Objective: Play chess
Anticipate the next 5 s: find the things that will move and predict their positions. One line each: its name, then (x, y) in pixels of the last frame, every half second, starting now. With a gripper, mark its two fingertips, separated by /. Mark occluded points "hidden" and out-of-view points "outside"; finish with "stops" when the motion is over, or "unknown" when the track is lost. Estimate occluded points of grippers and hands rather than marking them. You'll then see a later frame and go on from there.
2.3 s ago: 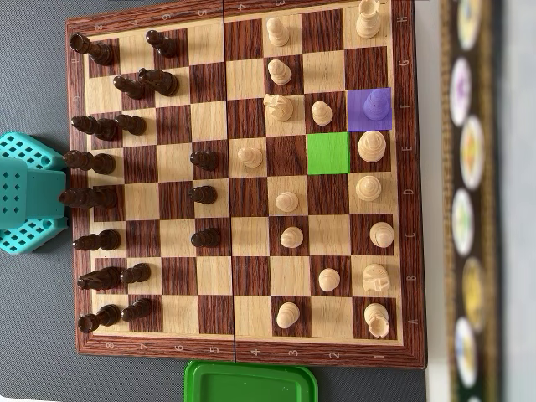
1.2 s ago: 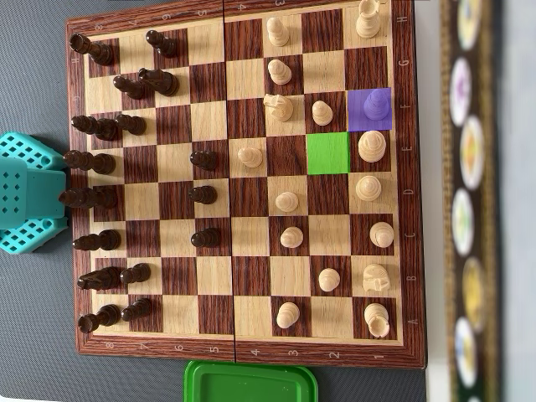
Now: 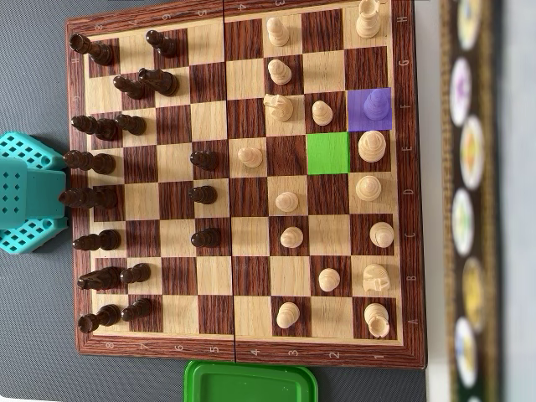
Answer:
turquoise robot gripper: outside outside outside (67, 76)/(69, 86) (97, 73)/(102, 93) (148, 69)/(157, 103) (196, 63)/(207, 101) (244, 58)/(257, 99) (290, 55)/(304, 99) (327, 61)/(340, 103) (354, 67)/(367, 107)

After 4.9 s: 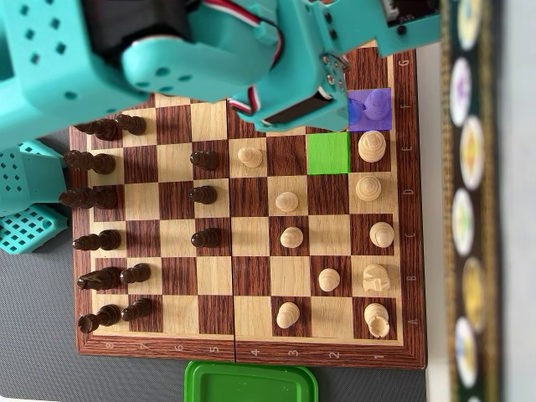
white chess bishop: (377, 105) (377, 105) (377, 105) (377, 105) (377, 105) (378, 96) (374, 92) (369, 90) (351, 81) (339, 89) (332, 110)
turquoise robot gripper: (350, 66)/(364, 106) (368, 71)/(379, 108) (373, 75)/(384, 111) (378, 80)/(388, 115) (379, 80)/(389, 116) (381, 82)/(388, 103) (378, 81)/(384, 98) (374, 79)/(379, 95) (356, 69)/(360, 88) (346, 76)/(351, 97) (339, 97)/(345, 118)

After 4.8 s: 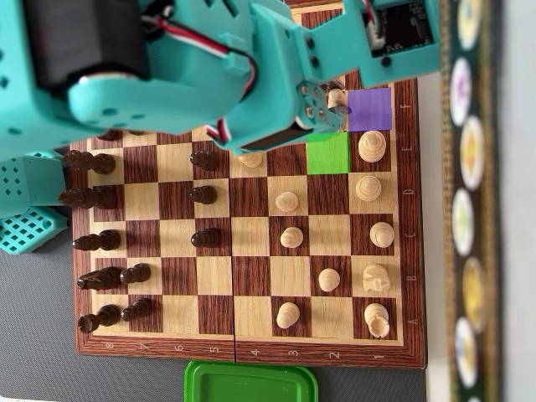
white chess bishop: (335, 100) (327, 123) (318, 146) (320, 155) stops
turquoise robot gripper: (343, 87)/(350, 109) (333, 111)/(338, 132) (324, 135)/(326, 155) (325, 144)/(327, 162) (327, 145)/(328, 162) (327, 143)/(328, 160) (327, 141)/(327, 157) (325, 136)/(329, 164) (326, 136)/(331, 176) stops

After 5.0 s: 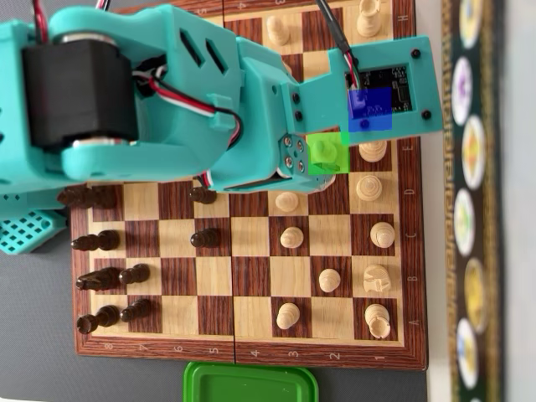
turquoise robot gripper: (327, 132)/(333, 178) (297, 137)/(305, 184) (219, 161)/(225, 228) (157, 175)/(162, 236) (157, 168)/(163, 227) (171, 157)/(177, 217) (183, 148)/(189, 209) outside outside outside outside

